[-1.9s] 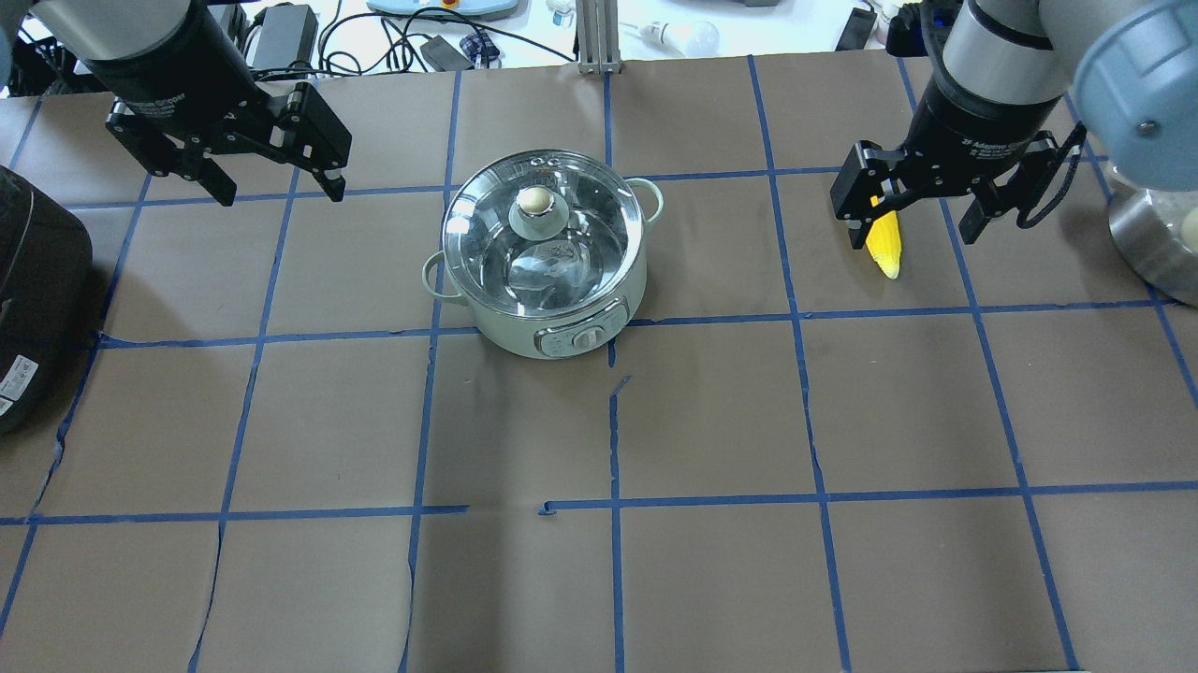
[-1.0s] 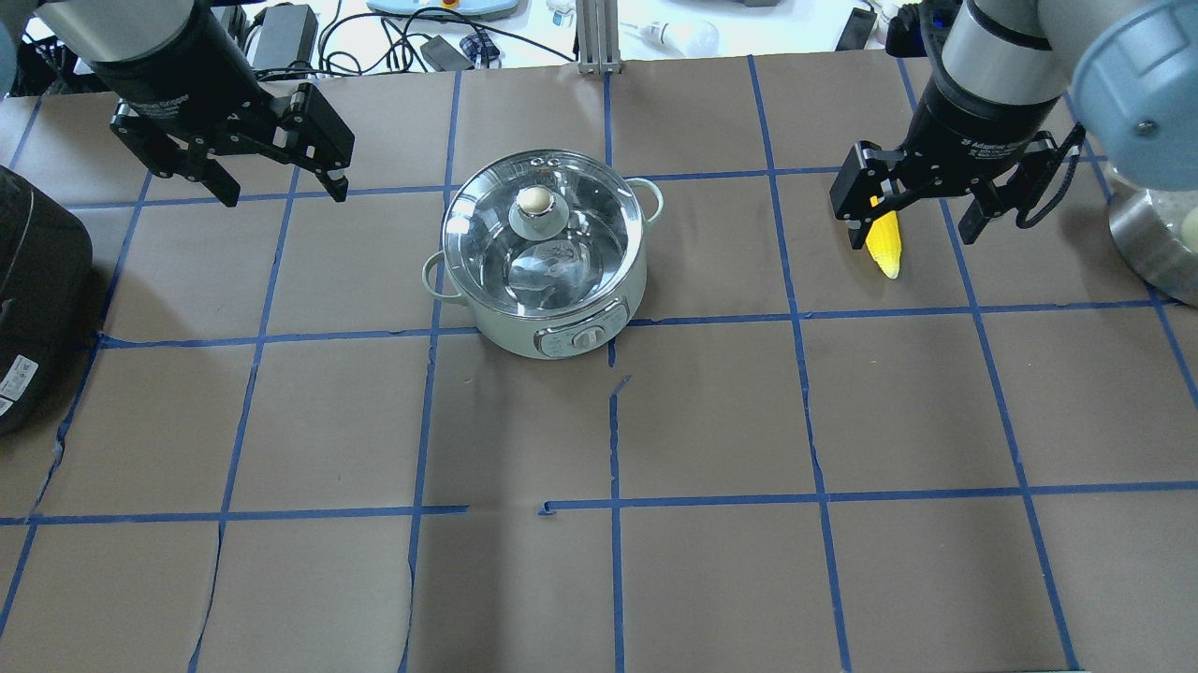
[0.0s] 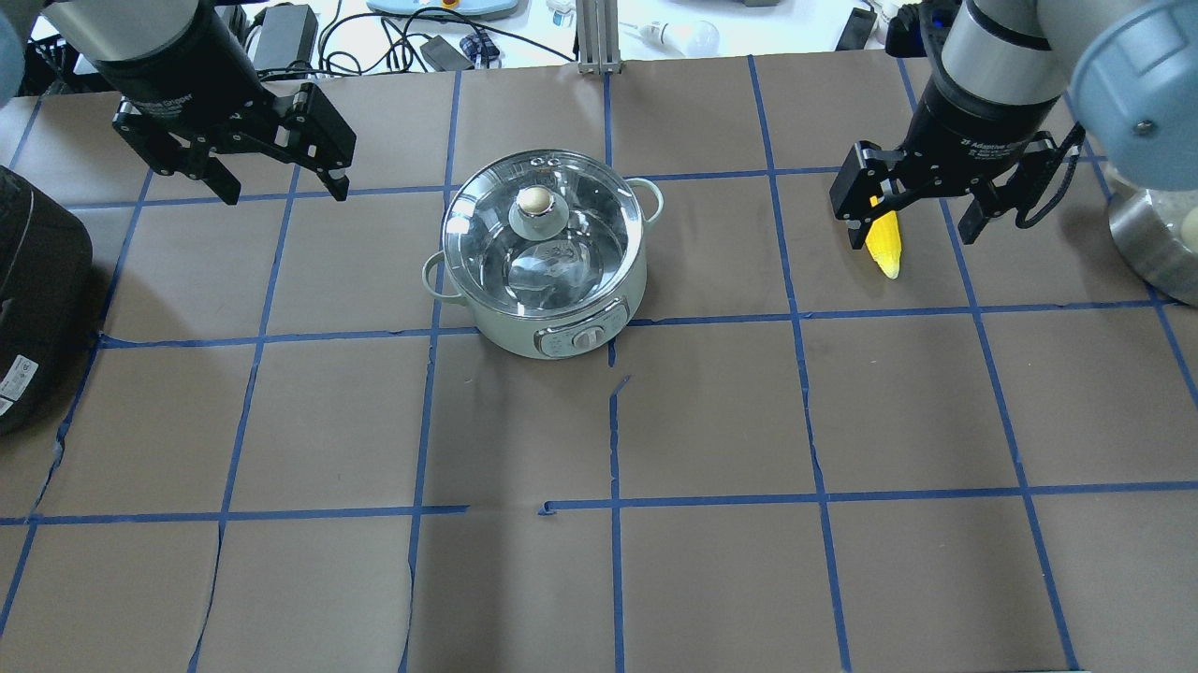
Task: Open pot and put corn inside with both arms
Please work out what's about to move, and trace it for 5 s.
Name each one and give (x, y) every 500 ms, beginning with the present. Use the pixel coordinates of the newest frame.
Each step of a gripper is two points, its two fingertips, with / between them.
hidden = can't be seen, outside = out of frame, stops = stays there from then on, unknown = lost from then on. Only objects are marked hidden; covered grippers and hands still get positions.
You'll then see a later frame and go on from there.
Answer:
glass pot lid: (543, 234) (543, 234) (543, 234) (543, 234) (543, 234) (542, 233) (542, 233) (541, 232) (484, 217) (398, 230) (306, 262)
yellow corn cob: (874, 217) (874, 217) (874, 217) (874, 217) (874, 217) (874, 217) (874, 217) (874, 217) (873, 218) (826, 200) (753, 170)
robot's left gripper: (242, 197)/(342, 192) (319, 167)/(412, 159) (415, 155)/(495, 145) (495, 188)/(567, 175) (509, 199)/(579, 183) (514, 208)/(578, 194) (513, 210)/(564, 200) (516, 208)/(554, 202) (489, 181)/(529, 174) (290, 178)/(331, 172) (190, 227)/(228, 223)
robot's right gripper: (858, 241)/(960, 236) (859, 241)/(960, 236) (860, 238)/(962, 233) (869, 201)/(971, 198) (885, 181)/(973, 185) (861, 177)/(934, 180) (846, 194)/(912, 194) (842, 212)/(905, 211) (847, 215)/(908, 213) (863, 208)/(892, 207) (828, 146)/(860, 145)

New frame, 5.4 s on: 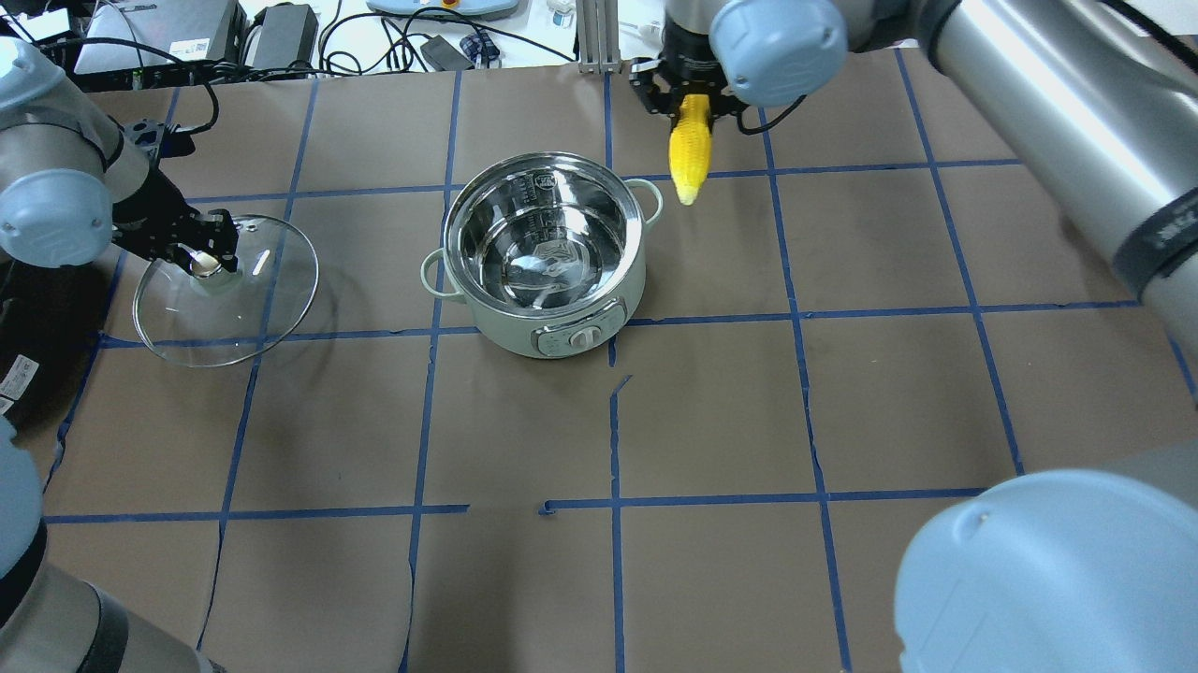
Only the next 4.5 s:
glass pot lid: (227, 290) (242, 305) (248, 305) (250, 307) stops
yellow corn cob: (691, 144) (564, 200) (544, 231) (544, 244) stops
robot's left gripper: (198, 270)/(233, 267) (216, 288)/(250, 283) (220, 287)/(254, 282) (223, 287)/(257, 283) (223, 291)/(261, 285) (206, 259)/(269, 252) (242, 198)/(321, 196) (257, 180)/(351, 178) stops
robot's right gripper: (675, 132)/(708, 133) (554, 187)/(579, 188) (537, 218)/(562, 219) (541, 236)/(566, 236) (517, 214)/(584, 216) (573, 161)/(652, 165) (738, 149)/(827, 152) (870, 194)/(969, 192) (872, 218)/(974, 218) (872, 216)/(976, 217)

